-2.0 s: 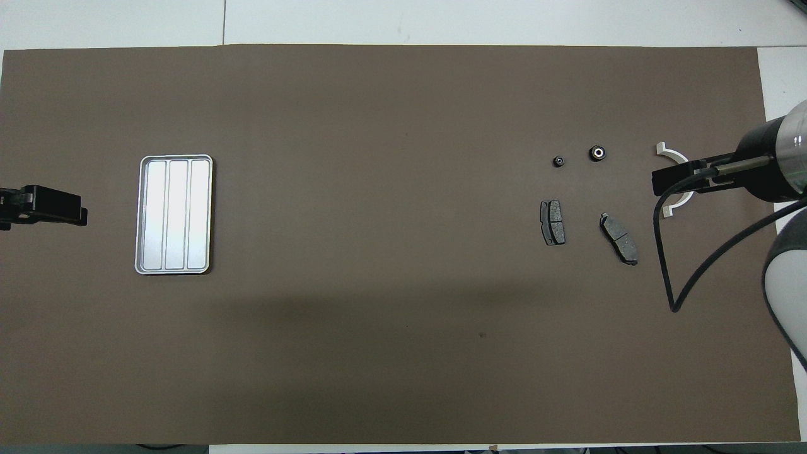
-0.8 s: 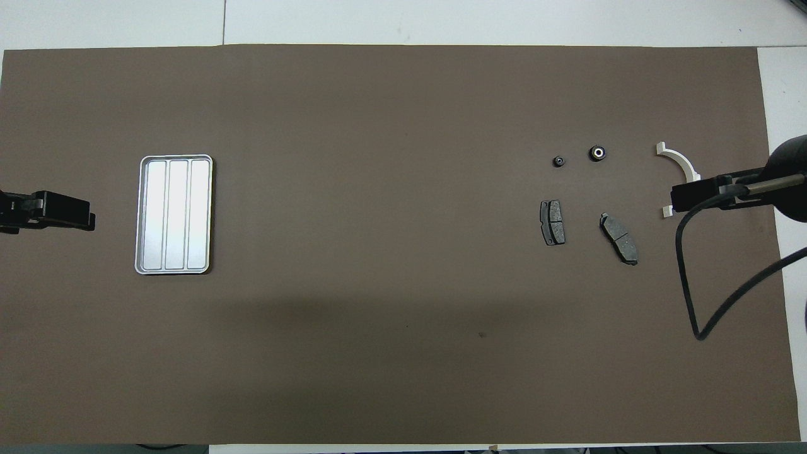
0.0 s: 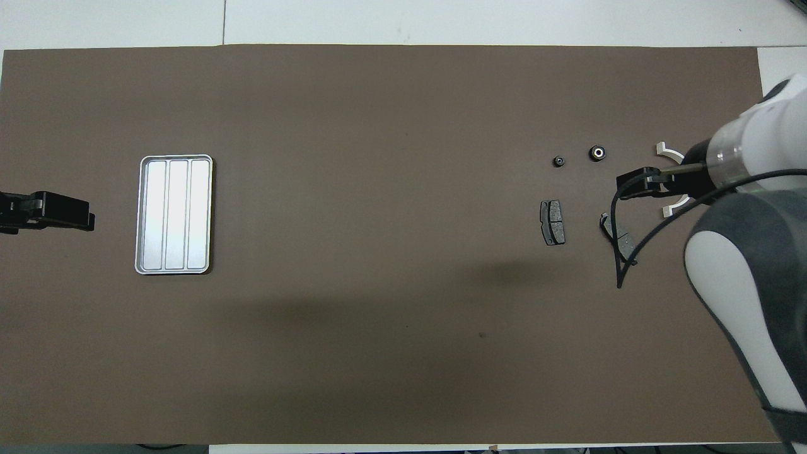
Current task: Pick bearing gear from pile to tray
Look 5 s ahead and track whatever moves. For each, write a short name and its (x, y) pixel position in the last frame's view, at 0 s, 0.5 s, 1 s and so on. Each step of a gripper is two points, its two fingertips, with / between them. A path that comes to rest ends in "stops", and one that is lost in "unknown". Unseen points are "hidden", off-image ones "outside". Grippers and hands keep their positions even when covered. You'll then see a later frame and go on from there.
robot's left gripper: (84, 221)/(12, 225) (84, 221)/(11, 225) (84, 221)/(11, 225) (84, 221)/(11, 225) (84, 221)/(12, 225) (89, 221)/(17, 224) (94, 210)/(21, 215) (97, 206)/(25, 212) (98, 206)/(26, 213) (106, 212)/(38, 219) (110, 211)/(44, 218)
robot's right gripper: (677, 186)/(616, 189) (602, 168)/(555, 166) (580, 167)/(536, 161) (574, 167)/(536, 159) (570, 162)/(544, 156) (565, 158)/(553, 155) (566, 159)/(555, 157) (558, 159)/(546, 157) (444, 196)/(432, 190) (387, 221)/(377, 213) (371, 221)/(362, 214)

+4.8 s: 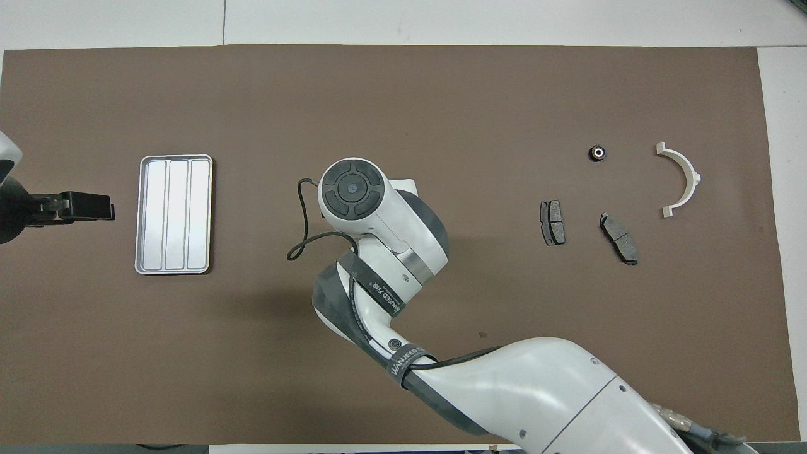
robot's left gripper: (104, 211)/(37, 218) (113, 212)/(47, 219) (139, 205)/(77, 218) (269, 194)/(213, 212) (363, 185)/(317, 203) (375, 193)/(332, 209) (379, 208)/(341, 223) (381, 210)/(345, 225) (385, 215)/(348, 230) (382, 216)/(350, 229) (377, 215)/(353, 225)
robot's right gripper: (369, 227)/(359, 220) (376, 222)/(367, 215) (391, 227)/(369, 211) (473, 178)/(428, 157) (593, 142)/(544, 130) (624, 153)/(581, 139) (619, 159)/(578, 145) (618, 160)/(577, 147) (618, 161)/(585, 151) (608, 156)/(593, 152) (613, 157)/(597, 153)

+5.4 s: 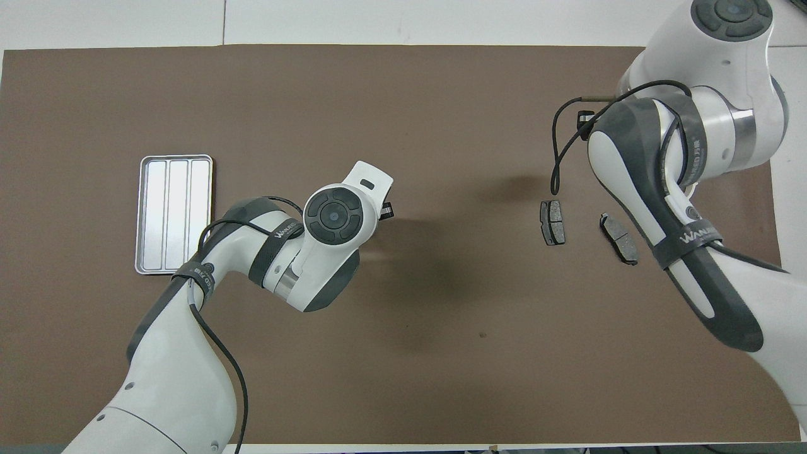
small black bearing gear: hidden hidden (148, 192) (149, 213) (158, 230) (168, 235) (171, 237) hidden hidden hidden (171, 237)
robot's left gripper: (364, 215)/(353, 218) (334, 199)/(323, 202) (176, 181)/(162, 182) (142, 212)/(130, 212) (163, 225)/(152, 225) (171, 229)/(160, 229) (181, 230)/(152, 228) (252, 189)/(204, 195) (313, 195)/(266, 206) (364, 210)/(320, 222) (366, 214)/(328, 225)
robot's right gripper: (613, 145)/(594, 144) (577, 162)/(556, 158) (514, 183)/(495, 174) (419, 218)/(404, 205) (372, 246)/(360, 234) (367, 242)/(355, 230) (368, 242)/(355, 228) (389, 237)/(359, 206) (480, 178)/(439, 153) (573, 148)/(524, 140) (601, 142)/(550, 139)

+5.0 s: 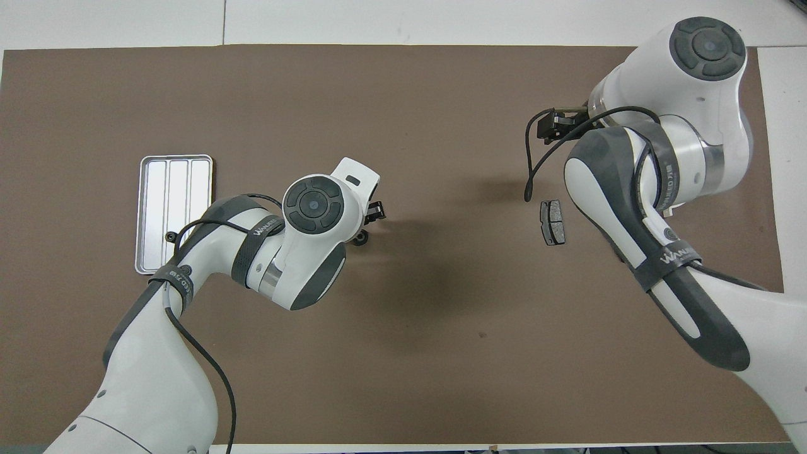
larger black bearing gear with silver centre: (361, 237) (361, 237) hidden hidden (175, 180) (149, 195) (167, 203) stops
robot's left gripper: (366, 214)/(328, 225) (372, 227)/(334, 238) (365, 231)/(345, 237) (319, 199)/(302, 202) (151, 179)/(131, 179) (165, 194)/(148, 194) (175, 202)/(159, 202) (184, 204)/(155, 204) (145, 167)/(93, 167) (23, 139)/outside (36, 204)/outside
robot's right gripper: (598, 143)/(548, 139) (630, 136)/(578, 138) (667, 156)/(609, 161) (713, 188)/(645, 195) (742, 212)/(668, 220) (740, 219)/(665, 225) (739, 219)/(665, 225) (739, 219)/(664, 225) (736, 216)/(661, 221) (733, 216)/(659, 222) (723, 217)/(651, 222)

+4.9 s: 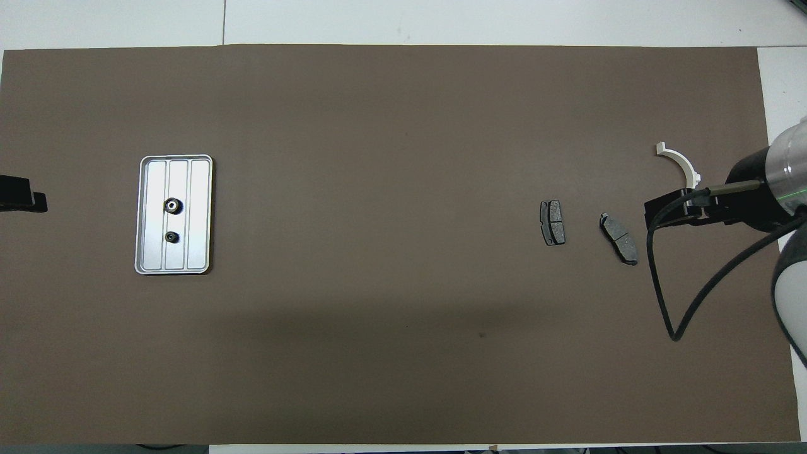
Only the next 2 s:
robot's left gripper: (34, 202)/outside (59, 215)/outside (70, 214)/outside stops

